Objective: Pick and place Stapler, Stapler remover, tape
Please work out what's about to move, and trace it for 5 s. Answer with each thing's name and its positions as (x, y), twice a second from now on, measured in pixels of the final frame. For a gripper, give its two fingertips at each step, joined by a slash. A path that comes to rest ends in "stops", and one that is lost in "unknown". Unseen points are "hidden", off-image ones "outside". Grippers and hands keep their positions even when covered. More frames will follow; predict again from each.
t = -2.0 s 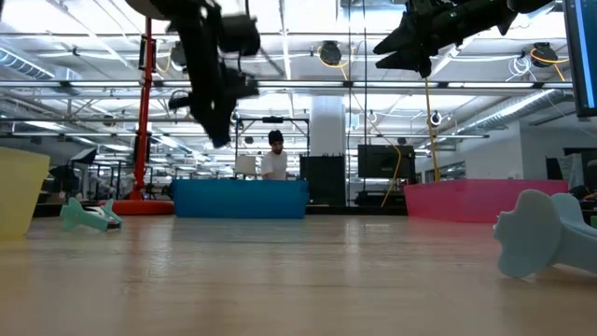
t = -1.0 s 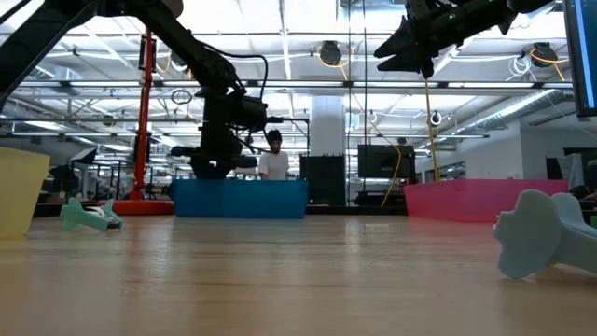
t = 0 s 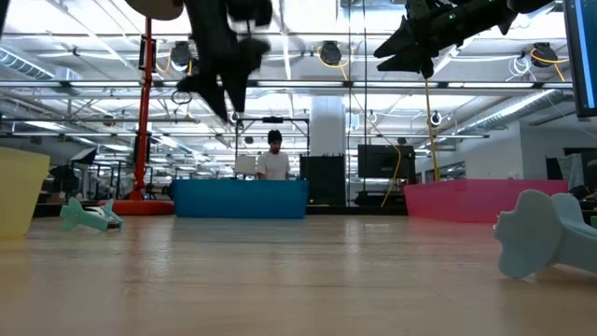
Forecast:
robot's left gripper: (227, 125)/(241, 118) (192, 36)/(223, 5) outside outside outside outside outside outside outside outside outside

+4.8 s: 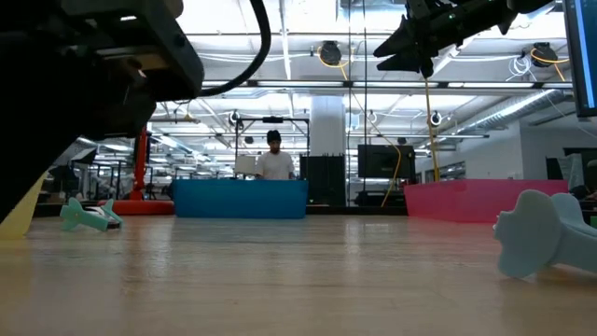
yellow staple remover: hidden hidden hidden (166, 60) (209, 106) (230, 160) hidden hidden hidden hidden hidden
robot's left gripper: outside outside outside (6, 110)/(39, 103) (241, 122)/(251, 118) (227, 161)/(233, 160) (221, 194)/(227, 194) (221, 200)/(234, 199) (222, 193)/(239, 190) (245, 135)/(260, 126) (264, 107)/(278, 93)
robot's right gripper: (373, 55)/(377, 67) (373, 56)/(377, 67) (373, 56)/(377, 67) (373, 56)/(377, 67) (373, 55)/(377, 67) (373, 56)/(377, 67) (373, 55)/(377, 67) (372, 55)/(377, 66) (373, 54)/(377, 66) (403, 39)/(405, 53) (438, 45)/(437, 65)

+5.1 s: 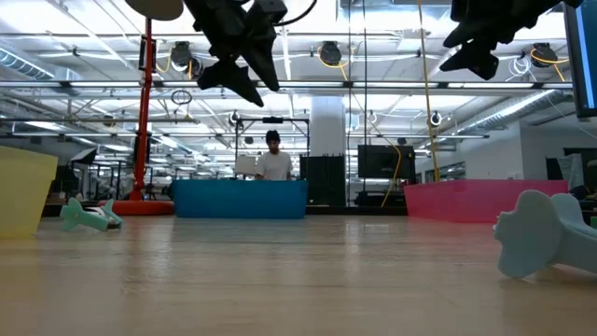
robot's left gripper: (264, 106)/(279, 92) (253, 74)/(264, 60) (207, 60)/(212, 41) (178, 54)/(178, 32) (166, 71)/(165, 50) (166, 71)/(165, 49) (168, 67)/(166, 46) stops
robot's right gripper: (441, 47)/(440, 67) (472, 71)/(479, 87) (540, 95)/(567, 99) (576, 132)/outside outside outside (574, 191)/outside (593, 209)/outside outside outside (574, 222)/(588, 223)

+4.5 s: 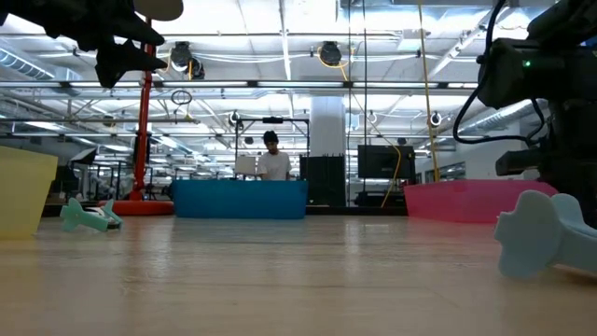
green tape roll: hidden hidden hidden (337, 74) (302, 69) (285, 62) (282, 59) (281, 58) (280, 56) (268, 69) (239, 139)
robot's left gripper: (169, 64)/(167, 42) (169, 64)/(168, 42) (177, 49)/(175, 26) (197, 53)/(200, 30) (227, 58)/(234, 38) (268, 54)/(273, 33) (277, 66)/(281, 44) (284, 65)/(288, 43) (286, 54)/(287, 46) (278, 63)/(279, 58) (242, 142)/(246, 139)
robot's right gripper: outside (574, 222)/(588, 223) (364, 94)/(369, 101) (335, 78)/(337, 84) (294, 60)/(295, 66) (281, 61)/(282, 68) (280, 56)/(280, 62) (278, 54)/(279, 60) (276, 54)/(277, 61) (283, 70)/(287, 87) (294, 87)/(300, 107)

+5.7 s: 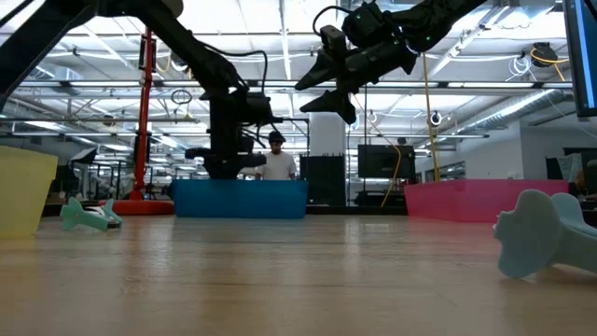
robot's left gripper: (225, 194)/(230, 195) (222, 199)/(231, 201) (231, 161)/(243, 159) (220, 107)/(229, 100) (202, 78)/(207, 64) (193, 92)/(198, 78) (196, 100)/(201, 85) stops
robot's right gripper: (296, 89)/(301, 109) (295, 89)/(301, 108) (298, 84)/(302, 103) (325, 53)/(327, 77) (405, 48)/(407, 77) (453, 36)/(459, 74) (492, 20)/(507, 60) (521, 34)/(551, 60) outside outside outside

